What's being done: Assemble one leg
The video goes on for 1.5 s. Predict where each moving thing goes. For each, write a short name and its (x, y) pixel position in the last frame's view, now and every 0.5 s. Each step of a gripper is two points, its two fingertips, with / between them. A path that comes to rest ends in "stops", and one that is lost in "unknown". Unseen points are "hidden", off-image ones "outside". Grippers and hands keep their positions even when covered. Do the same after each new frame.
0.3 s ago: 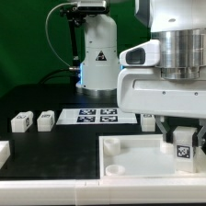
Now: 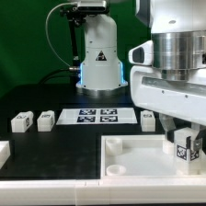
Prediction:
robot gripper: (172, 141)/(194, 149) (179, 140)/(181, 149) (174, 135)/(179, 151) (179, 129)/(185, 144)

